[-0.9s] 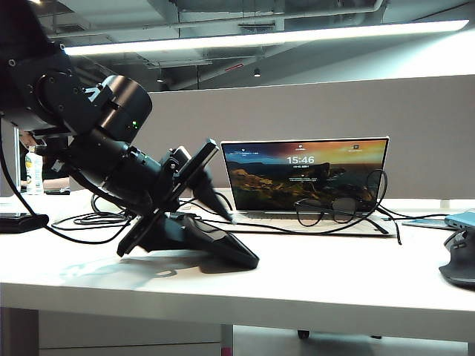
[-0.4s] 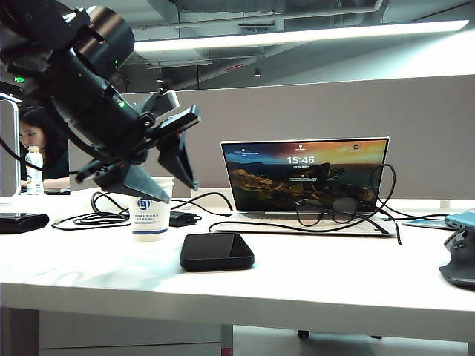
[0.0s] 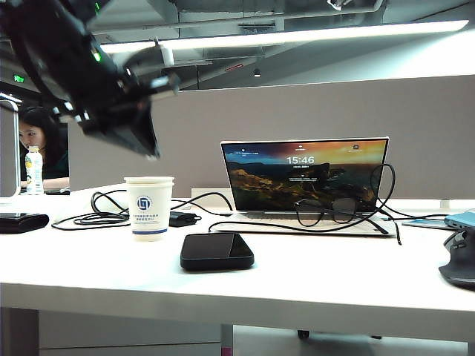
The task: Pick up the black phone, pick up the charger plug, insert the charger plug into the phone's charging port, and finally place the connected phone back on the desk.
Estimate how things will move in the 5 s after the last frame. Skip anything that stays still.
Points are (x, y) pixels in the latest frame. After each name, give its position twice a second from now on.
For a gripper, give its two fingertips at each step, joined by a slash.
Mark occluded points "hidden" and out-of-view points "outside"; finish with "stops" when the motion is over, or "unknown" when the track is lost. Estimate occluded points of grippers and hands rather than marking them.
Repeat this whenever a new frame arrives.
robot's left gripper: (154, 152)/(158, 152) (123, 78)/(126, 77) (49, 17)/(52, 16) (5, 58)/(9, 57) (9, 56)/(12, 55) (8, 57)/(11, 56) outside outside outside outside outside
robot's right gripper: (333, 7)/(335, 8) outside outside (427, 39)/(429, 40) (446, 89)/(448, 89) stops

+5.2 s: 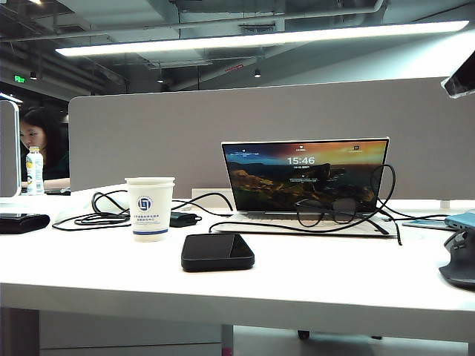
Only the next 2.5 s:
robot's right gripper: (448, 90)/(449, 91) outside outside outside outside outside

